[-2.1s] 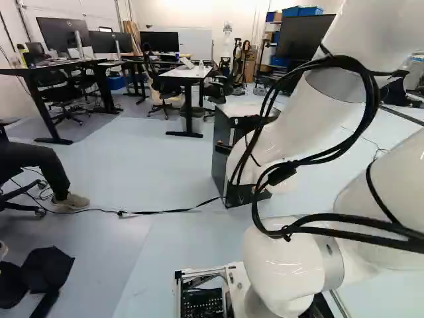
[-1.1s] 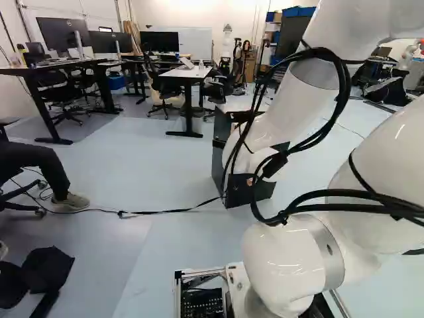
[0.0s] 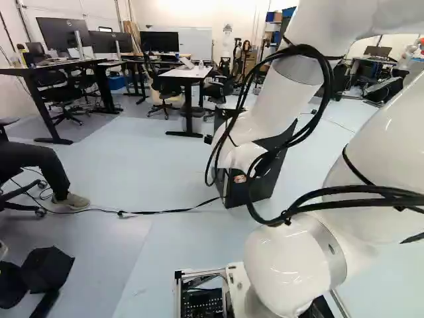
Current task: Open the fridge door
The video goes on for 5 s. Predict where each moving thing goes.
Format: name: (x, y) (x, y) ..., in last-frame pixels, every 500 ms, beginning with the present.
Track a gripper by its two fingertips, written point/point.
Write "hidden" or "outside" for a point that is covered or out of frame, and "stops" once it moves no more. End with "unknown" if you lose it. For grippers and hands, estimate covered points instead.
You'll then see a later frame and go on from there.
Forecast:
robot gripper: (218, 137)/(254, 142) (215, 135)/(250, 142) (213, 133)/(245, 141) (212, 133)/(241, 144) (211, 133)/(237, 146) (209, 133)/(233, 149) (213, 133)/(234, 152) (217, 133)/(237, 152) (223, 132)/(242, 150) (229, 131)/(247, 148) (234, 131)/(250, 147)

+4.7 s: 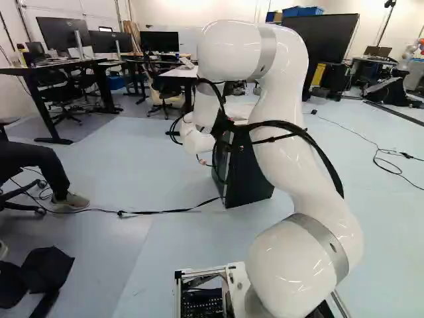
robot gripper: (231, 131)/(248, 147) (235, 131)/(252, 146) (239, 131)/(254, 146) (240, 132)/(253, 144) (241, 134)/(249, 141) (241, 136)/(245, 139) (240, 136)/(244, 139) (241, 136)/(244, 139) (241, 135)/(245, 138) stops

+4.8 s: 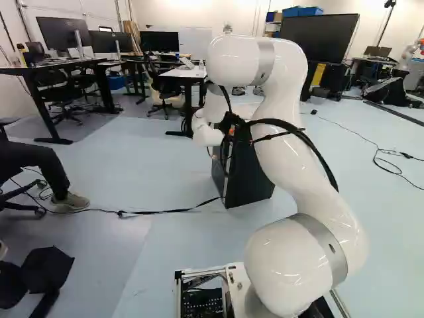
black mini fridge door: (256, 164) (258, 166) (263, 170) (268, 175) (271, 177) (271, 177) (271, 177) (278, 179) (286, 180) (292, 180) (297, 179)
black cord with strap: (122, 213) (122, 213) (122, 213) (122, 213) (123, 213) (124, 213) (124, 213) (127, 214) (132, 216) (138, 218) (143, 220)
robot gripper: (243, 134)/(246, 138) (247, 138)/(250, 142) (253, 147)/(257, 151) (260, 156)/(264, 160) (263, 158)/(267, 162) (270, 154)/(274, 158) (277, 152)/(281, 156) (288, 149)/(292, 153) (300, 148)/(304, 152) (311, 146)/(315, 150) (318, 145)/(322, 149)

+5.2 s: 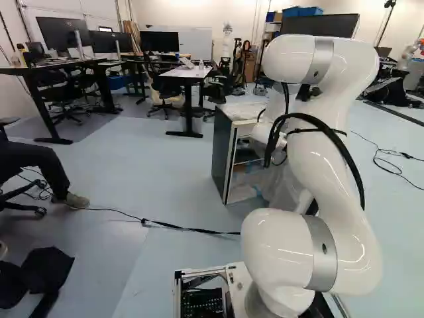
black mini fridge door: (298, 179) (298, 179) (305, 177) (311, 174) (313, 173) (312, 173) (309, 175) stops
black cord with strap: (145, 221) (145, 221) (148, 223) (153, 225) (156, 226) (155, 226) stops
robot gripper: (321, 145)/(325, 149) (320, 142)/(324, 146) (319, 137)/(323, 141) (319, 132)/(323, 136) (319, 131)/(323, 135) (319, 133)/(323, 137) (317, 136)/(321, 140) (311, 140)/(315, 144) (304, 142)/(308, 146) (302, 141)/(306, 145) (300, 140)/(304, 144)

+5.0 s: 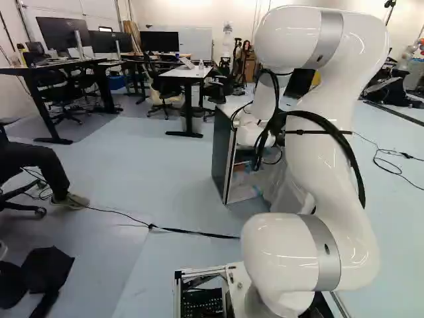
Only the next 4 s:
robot gripper: (300, 140)/(304, 144) (297, 135)/(301, 139) (291, 131)/(295, 134) (280, 129)/(285, 133) (264, 132)/(273, 136) (245, 136)/(269, 142) (234, 141)/(269, 145) (230, 143)/(268, 147) (230, 145)/(268, 148)

